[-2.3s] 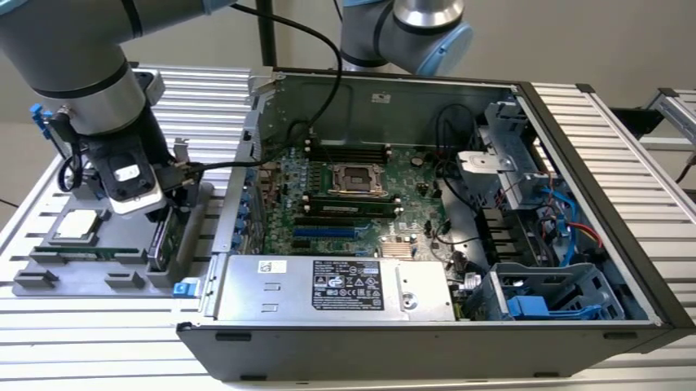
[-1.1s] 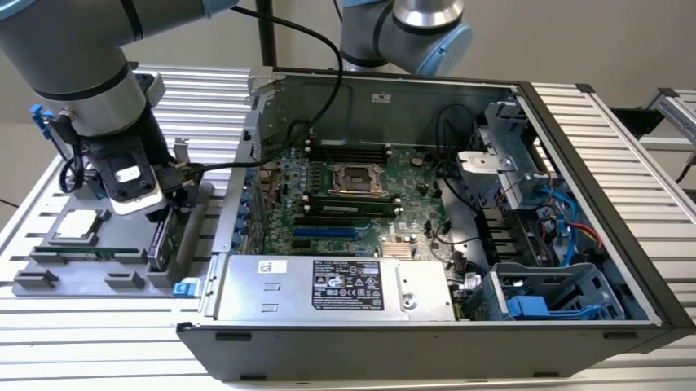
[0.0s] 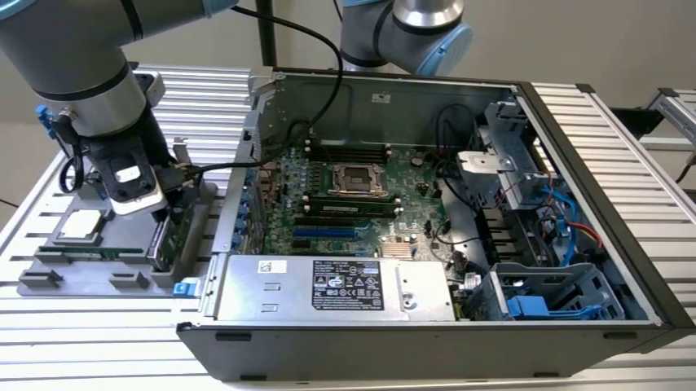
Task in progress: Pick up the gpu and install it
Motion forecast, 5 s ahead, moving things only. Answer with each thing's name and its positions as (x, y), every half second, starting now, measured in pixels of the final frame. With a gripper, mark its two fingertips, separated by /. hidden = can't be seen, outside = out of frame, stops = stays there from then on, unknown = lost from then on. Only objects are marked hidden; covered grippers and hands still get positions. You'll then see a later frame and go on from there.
green graphics card: (171, 226) (171, 226) (171, 225) (171, 225) (171, 224) (170, 222) (168, 220) (167, 218) (167, 216) stops
black robot gripper: (164, 211)/(179, 212) (164, 210)/(179, 211) (164, 210)/(179, 211) (163, 209)/(179, 210) (163, 208)/(178, 209) (161, 206)/(177, 207) (160, 204)/(176, 205) (159, 202)/(175, 203) (158, 200)/(174, 201) stops

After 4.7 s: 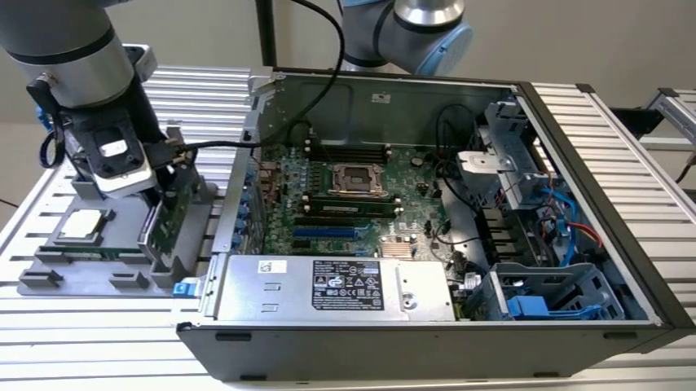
green graphics card: (165, 214) (165, 213) (164, 212) (164, 210) (163, 210) (162, 207) (161, 204) (159, 200) (157, 196) (156, 192) (154, 188)
black robot gripper: (157, 198)/(173, 199) (156, 196)/(172, 198) (155, 195)/(171, 196) (154, 194)/(170, 195) (153, 193)/(170, 194) (152, 190)/(169, 191) (150, 187)/(167, 188) (148, 183)/(165, 184) (146, 179)/(163, 180) (144, 175)/(161, 176) (142, 171)/(159, 172)

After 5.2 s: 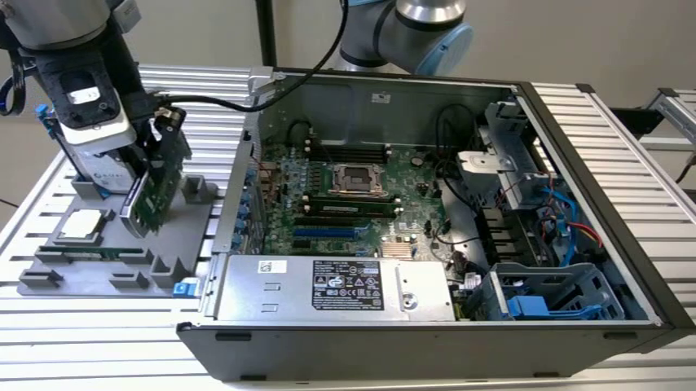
green graphics card: (153, 187) (152, 182) (150, 178) (148, 173) (147, 169) (145, 164) (143, 159) (141, 154) (139, 149) (137, 145) (135, 141)
black robot gripper: (141, 169)/(159, 171) (140, 165)/(157, 166) (137, 160)/(155, 161) (135, 156)/(153, 157) (133, 152)/(150, 153) (130, 147)/(148, 149) (128, 143)/(146, 144) (125, 138)/(144, 140) (122, 134)/(142, 136) (120, 129)/(140, 131) (117, 125)/(138, 127)

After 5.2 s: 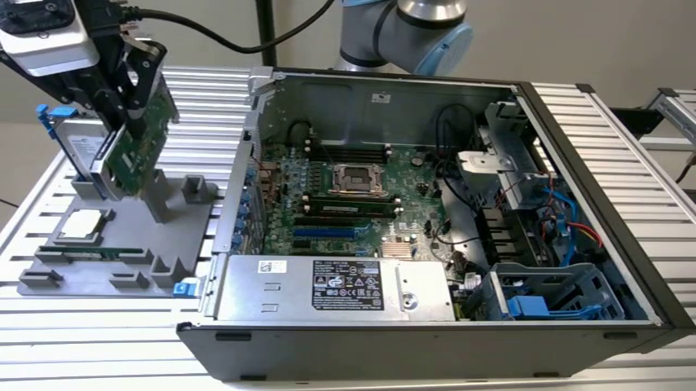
green graphics card: (134, 139) (132, 135) (130, 131) (128, 127) (126, 122) (123, 118) (121, 114) (119, 110) (118, 107) stops
black robot gripper: (116, 123)/(137, 125) (114, 118)/(135, 121) (112, 114)/(133, 117) (110, 110)/(130, 113) (107, 105)/(128, 108) (105, 100)/(126, 104) (102, 96)/(125, 100) (100, 92)/(123, 96) (98, 88)/(121, 92) stops

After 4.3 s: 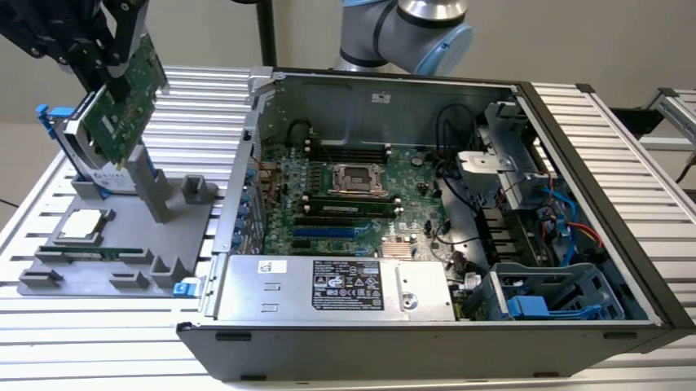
green graphics card: (116, 104) (120, 105) (124, 105) (128, 105) (133, 106) (142, 107) (150, 109) (159, 109) (169, 110) (178, 111) (187, 112)
black robot gripper: (97, 86)/(120, 89) (101, 86)/(124, 89) (105, 86)/(128, 90) (110, 87)/(132, 90) (115, 87)/(138, 90) (123, 87)/(146, 90) (132, 88)/(154, 90) (142, 89)/(164, 91) (153, 89)/(174, 91) (162, 90)/(183, 91) (172, 91)/(193, 92)

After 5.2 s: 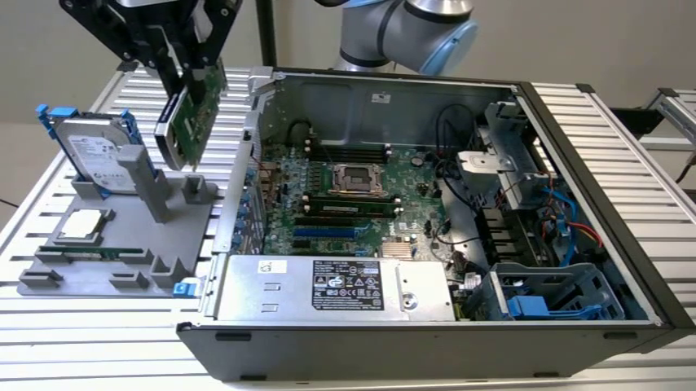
green graphics card: (190, 112) (199, 112) (208, 112) (217, 112) (228, 113) (237, 113) (245, 113) (254, 113) (263, 114) (272, 114) (281, 115)
black robot gripper: (176, 91)/(197, 92) (186, 92)/(207, 93) (196, 92)/(216, 93) (206, 92)/(226, 93) (216, 93)/(236, 93) (226, 94)/(246, 94) (236, 95)/(255, 95) (246, 95)/(265, 95) (256, 95)/(275, 95) (266, 96)/(285, 96) (275, 97)/(294, 97)

